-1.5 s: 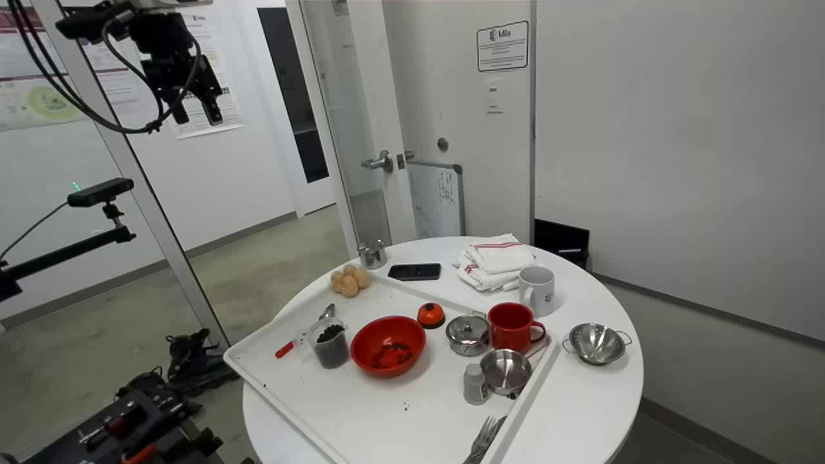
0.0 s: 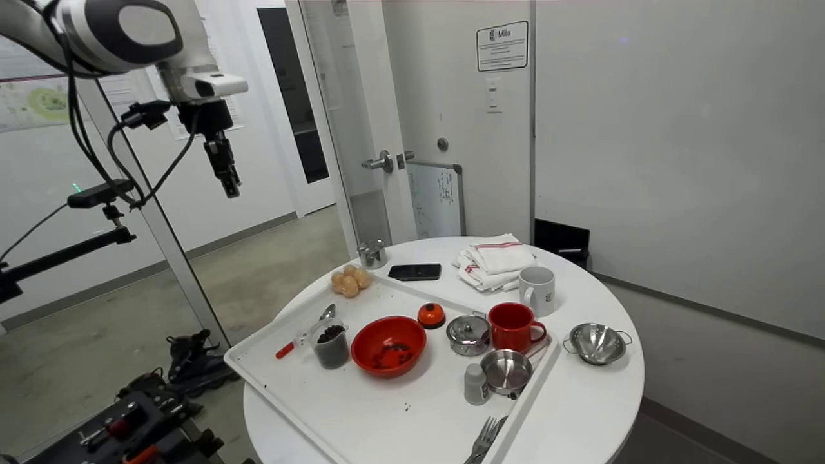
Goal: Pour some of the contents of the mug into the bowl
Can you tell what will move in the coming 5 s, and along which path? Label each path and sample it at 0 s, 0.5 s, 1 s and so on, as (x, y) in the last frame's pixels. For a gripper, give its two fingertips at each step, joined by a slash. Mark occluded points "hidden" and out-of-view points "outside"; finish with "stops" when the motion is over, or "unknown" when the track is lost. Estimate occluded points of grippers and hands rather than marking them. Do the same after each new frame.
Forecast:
clear plastic mug with dark beans: (329, 344) (329, 344) (329, 344) (329, 344) (329, 344) (329, 344) (329, 344) (329, 343) (330, 340) (338, 311) (337, 289)
gripper: (237, 196)/(237, 184) (241, 241)/(252, 227) (262, 275)/(271, 257) (269, 299)/(278, 280) (277, 311)/(286, 292) (284, 322)/(294, 304) (294, 335)/(305, 317) (294, 345)/(304, 331) (299, 342)/(303, 336) (308, 320)/(312, 315) (304, 285)/(306, 279)

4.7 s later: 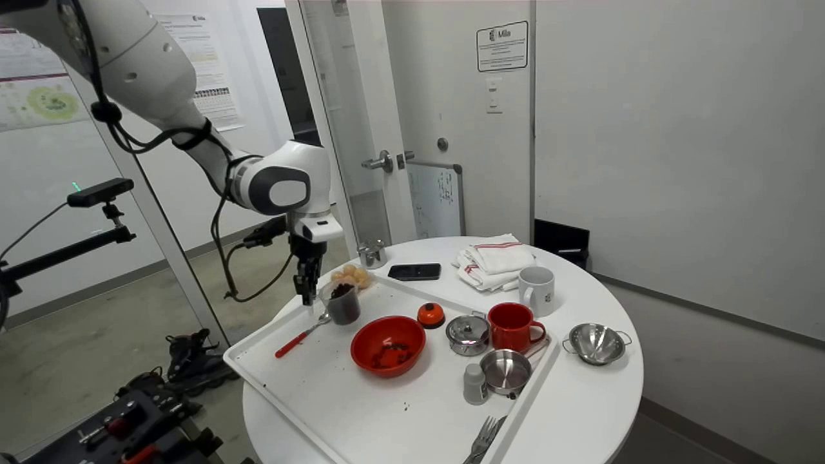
clear plastic mug with dark beans: (340, 302) (335, 282) (336, 284) (350, 292) (356, 286) (358, 277) hidden hidden hidden (331, 284) (325, 302)
gripper: (309, 306)/(312, 301) (303, 279)/(306, 274) (305, 280)/(307, 276) (319, 282)/(325, 277) (329, 272)/(337, 267) (334, 254)/(343, 248) (331, 255)/(340, 248) (319, 250)/(329, 243) (310, 262)/(319, 254) (302, 272)/(310, 264) (283, 274)/(290, 268)

